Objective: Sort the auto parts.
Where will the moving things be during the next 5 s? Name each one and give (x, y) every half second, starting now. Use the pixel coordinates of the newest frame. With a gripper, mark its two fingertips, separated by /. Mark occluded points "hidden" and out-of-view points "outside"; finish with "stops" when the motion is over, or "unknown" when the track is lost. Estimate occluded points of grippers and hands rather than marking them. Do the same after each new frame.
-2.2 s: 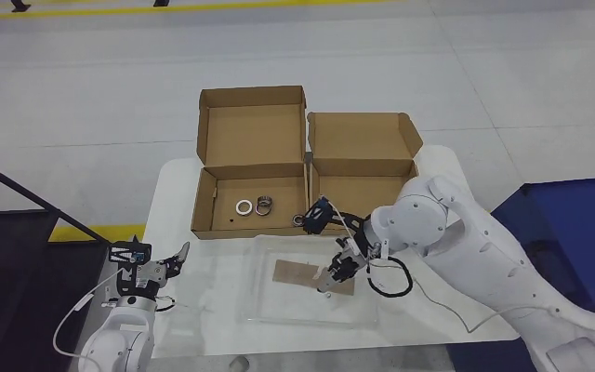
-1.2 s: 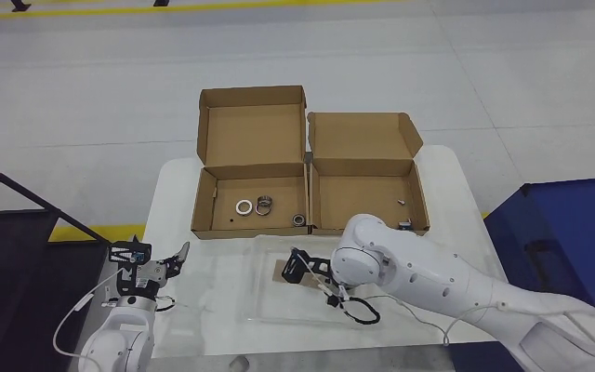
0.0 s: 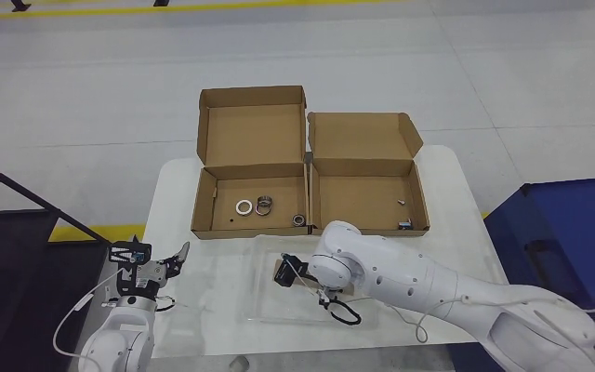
small silver bolt: hidden hidden (338, 267) (341, 272) (346, 282) (348, 287) (414, 247) (406, 239) (369, 252) (364, 249) (367, 246)
right gripper: (326, 297)/(329, 291) (326, 297)/(329, 292) (331, 278)/(334, 271) (340, 274)/(343, 266) (345, 284)/(348, 275) (347, 289)/(350, 280) (412, 249)/(417, 242) (403, 242)/(409, 235) (368, 255)/(370, 247) (365, 252)/(362, 243) (366, 249)/(367, 240)

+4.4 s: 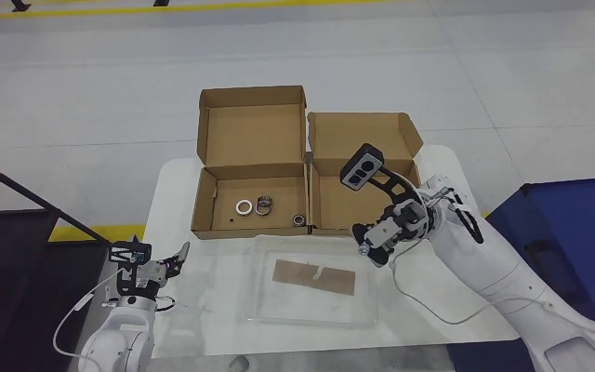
small silver bolt: (363, 249) (366, 247) (369, 244) (367, 240) (365, 236) (366, 240) (359, 228) (327, 228) (315, 266) (339, 241) (362, 217)
right gripper: (365, 252)/(362, 244) (366, 249)/(366, 241) (366, 247)/(370, 238) (363, 245)/(369, 235) (358, 242)/(367, 232) (359, 245)/(370, 237) (353, 230)/(365, 226) (322, 228)/(333, 226) (311, 267)/(320, 263) (336, 243)/(342, 238) (360, 219)/(363, 213)

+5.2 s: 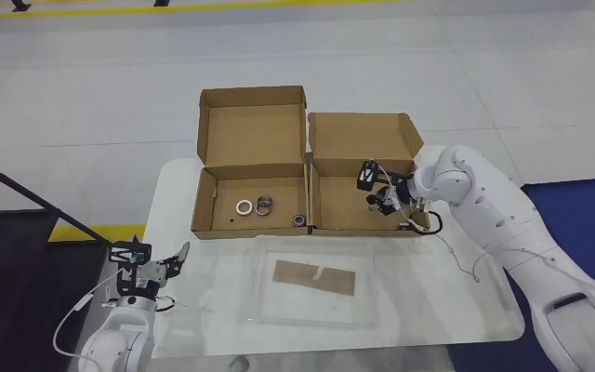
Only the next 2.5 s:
small silver bolt: (372, 207) (370, 218) (368, 227) stops
right gripper: (370, 209)/(372, 203) (370, 189)/(374, 163) (380, 171)/(387, 126) (418, 166)/(433, 106) stops

